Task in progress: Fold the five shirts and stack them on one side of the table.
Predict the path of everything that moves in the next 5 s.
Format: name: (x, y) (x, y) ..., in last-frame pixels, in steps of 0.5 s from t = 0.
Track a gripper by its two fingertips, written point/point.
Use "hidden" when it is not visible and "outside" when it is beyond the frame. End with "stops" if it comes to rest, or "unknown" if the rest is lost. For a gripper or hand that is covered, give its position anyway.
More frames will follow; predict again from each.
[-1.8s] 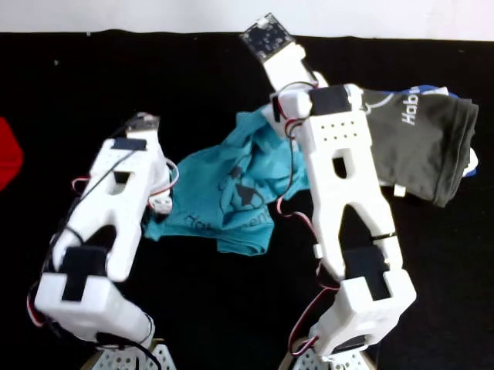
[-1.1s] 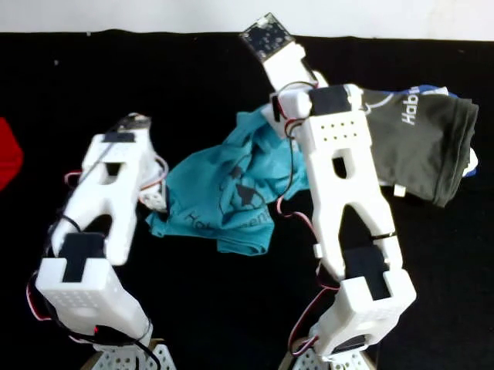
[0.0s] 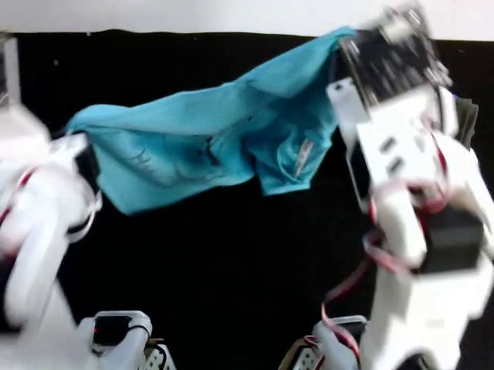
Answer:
teal T-shirt: (224, 133) (251, 177) (255, 176) (234, 162) (219, 154) (223, 173) (226, 185) (227, 195) (226, 198) (225, 200) (225, 202)
left gripper: (85, 131)/(77, 133) (22, 145)/(11, 148) (25, 150)/(13, 153) (69, 114)/(60, 117) (107, 94)/(101, 96) (116, 135)/(111, 137) (114, 180)/(109, 182) (112, 216)/(107, 217) (110, 212)/(105, 213) (108, 208)/(102, 208) (114, 220)/(83, 224)
right gripper: (343, 48)/(354, 43) (419, 76)/(440, 52) (423, 86)/(446, 68) (356, 63)/(371, 53) (301, 57)/(308, 54) (295, 114)/(301, 111) (304, 158)/(310, 156) (310, 195)/(317, 192) (309, 198)/(321, 193) (308, 201)/(326, 193) (299, 196)/(321, 187)

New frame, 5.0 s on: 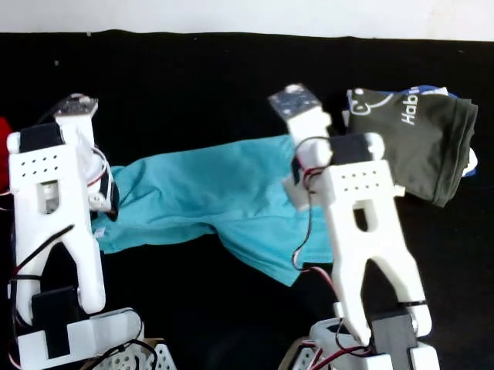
teal T-shirt: (225, 202) (225, 202) (225, 202) (225, 202) (225, 200) (224, 199) (223, 199) (223, 200) (222, 198) (220, 192) (218, 187)
left gripper: (114, 220)/(83, 224) (113, 194)/(93, 217) (128, 203)/(100, 208) (124, 203)/(100, 204) (124, 203)/(100, 204) (124, 203)/(100, 204) (119, 195)/(102, 197) (114, 187)/(104, 189) (109, 178)/(102, 181) (106, 167)/(94, 172) (103, 156)/(86, 162)
right gripper: (299, 196)/(321, 187) (297, 224)/(310, 217) (320, 210)/(332, 206) (262, 245)/(270, 240) (290, 238)/(298, 234) (318, 230)/(325, 227) (306, 208)/(313, 205) (295, 185)/(301, 182) (289, 166)/(297, 163) (293, 154)/(303, 150) (297, 141)/(310, 136)

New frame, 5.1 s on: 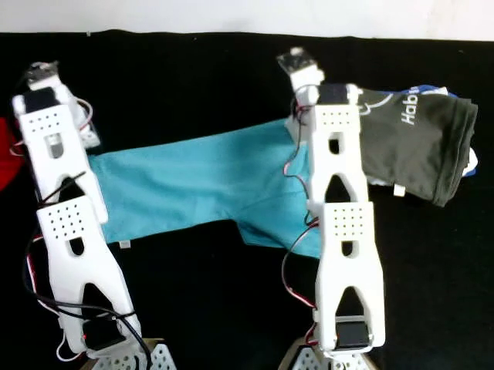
left gripper: (96, 156)/(78, 163) (97, 158)/(73, 167) (120, 185)/(94, 192) (127, 204)/(107, 209) (133, 220)/(118, 223) stops
right gripper: (300, 136)/(317, 130) (306, 125)/(336, 116) (307, 155)/(336, 145) (295, 191)/(325, 175) (286, 221)/(315, 200) (281, 230)/(311, 208) (277, 238)/(306, 216) (292, 216)/(323, 193) (296, 218)/(327, 193) (291, 228)/(323, 203) (287, 244)/(319, 220)

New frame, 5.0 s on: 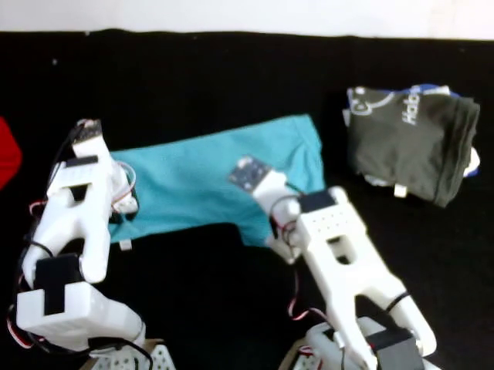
teal T-shirt: (216, 185) (216, 185) (216, 185) (211, 180) (203, 174) (203, 173) (203, 173) (203, 173) (203, 173) (184, 175) (165, 177)
left gripper: (133, 220)/(118, 223) (133, 220)/(118, 223) (133, 220)/(118, 223) (133, 220)/(118, 223) (133, 220)/(118, 223) (133, 220)/(118, 223) (124, 192)/(96, 204) (110, 195)/(79, 212) (110, 197)/(88, 208) (105, 183)/(90, 190) (100, 168)/(92, 171)
right gripper: (287, 244)/(319, 220) (288, 244)/(307, 230) (289, 244)/(296, 239) (297, 211)/(303, 207) (286, 160)/(293, 156) (302, 125)/(310, 123) (304, 123)/(330, 116) (313, 119)/(340, 113) (330, 158)/(352, 153) (334, 197)/(353, 192) (338, 236)/(354, 232)

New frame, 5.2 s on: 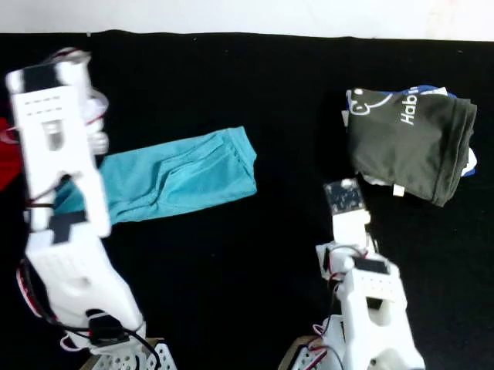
teal T-shirt: (157, 177) (193, 174) (199, 167) stops
left gripper: (98, 162)/(93, 164) (217, 159)/(211, 158) (237, 146)/(232, 145) (208, 129)/(201, 129) (257, 179)/(245, 173) (264, 184)/(252, 179) (270, 190)/(259, 185) (218, 163)/(208, 161) (157, 152)/(145, 153) (133, 155)/(120, 157) (122, 220)/(111, 222)
right gripper: (340, 251)/(354, 248) (339, 254)/(355, 251) (340, 253)/(356, 250) (340, 253)/(356, 250) (340, 253)/(356, 250) (340, 253)/(356, 250) (340, 253)/(356, 250) (340, 253)/(356, 250) (340, 253)/(356, 250) (340, 253)/(356, 250) (337, 243)/(358, 238)

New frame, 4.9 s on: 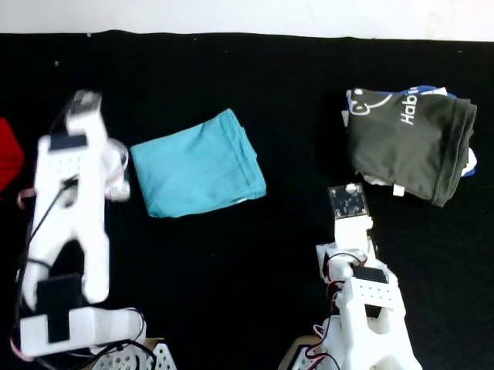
teal T-shirt: (200, 166) (200, 166) (200, 166) (200, 166) (199, 166) (245, 146) (290, 126) (352, 115) (386, 115) (398, 120) (411, 125)
left gripper: (123, 214)/(110, 216) (118, 245)/(111, 248) stops
right gripper: (340, 253)/(356, 250) (328, 203)/(367, 191) (264, 158)/(303, 140) (228, 148)/(260, 134) (228, 153)/(241, 147) (268, 128)/(278, 124) (308, 104)/(316, 102) (373, 94)/(381, 94) (412, 96)/(420, 97) (429, 102)/(438, 103) (447, 109)/(456, 110)

